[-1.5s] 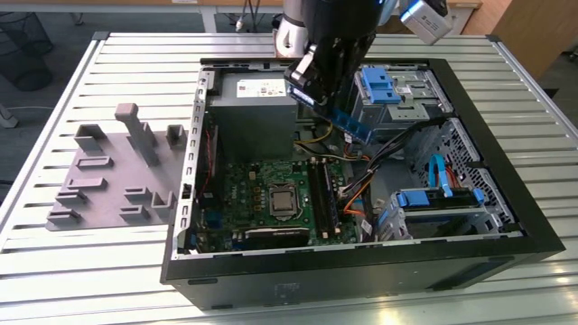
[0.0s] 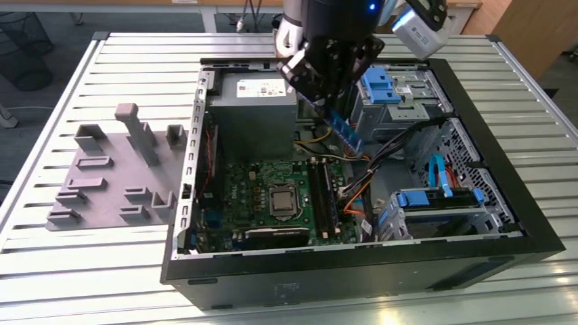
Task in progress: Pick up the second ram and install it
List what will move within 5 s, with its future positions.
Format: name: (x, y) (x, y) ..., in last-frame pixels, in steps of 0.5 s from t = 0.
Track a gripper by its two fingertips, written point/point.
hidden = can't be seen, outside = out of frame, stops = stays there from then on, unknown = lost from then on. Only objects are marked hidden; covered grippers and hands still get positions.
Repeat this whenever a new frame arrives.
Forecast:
blue RAM stick: (331, 121) (331, 122) (331, 124) (331, 126) (331, 128) (331, 131) (332, 134) (333, 138) (334, 141) (333, 143) (331, 146)
gripper: (325, 117)/(322, 118) (325, 117)/(322, 118) (325, 118)/(322, 119) (325, 119)/(322, 119) (325, 120)/(322, 120) (325, 121)/(322, 121) (329, 124)/(326, 125) (332, 129)/(330, 129) (328, 131)/(325, 131) stops

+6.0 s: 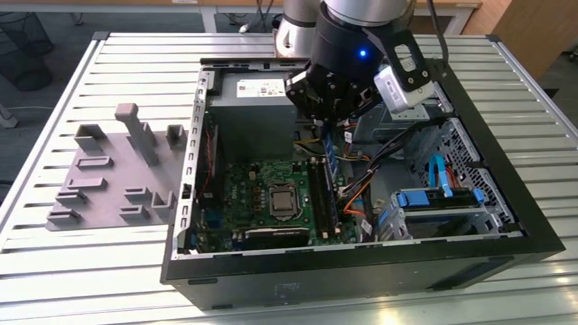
blue RAM stick: (329, 151) (329, 155) (329, 160) (328, 163) (327, 167) (327, 171) (326, 175) (326, 177) stops
gripper: (325, 138)/(323, 138) (326, 142)/(323, 142) (325, 146)/(323, 146) (324, 150)/(322, 150) (324, 154)/(321, 154) (323, 156)/(321, 156) (323, 158)/(320, 158) (323, 160)/(320, 160) stops

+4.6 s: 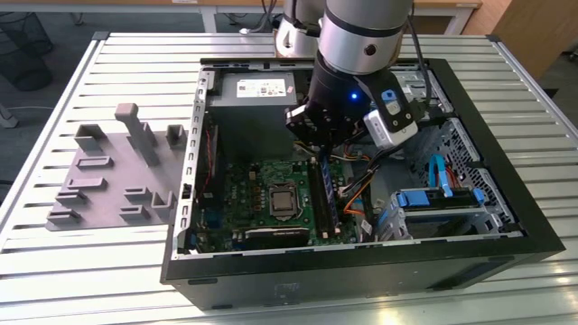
blue RAM stick: (326, 178) (326, 180) (325, 183) (326, 186) (326, 188) (326, 190) (325, 192) stops
gripper: (323, 160)/(320, 160) (322, 163)/(320, 163) (322, 167)/(320, 167) (322, 170)/(320, 170) (323, 172)/(321, 172) (323, 174)/(321, 174) (323, 178)/(320, 178) (322, 182)/(320, 182) stops

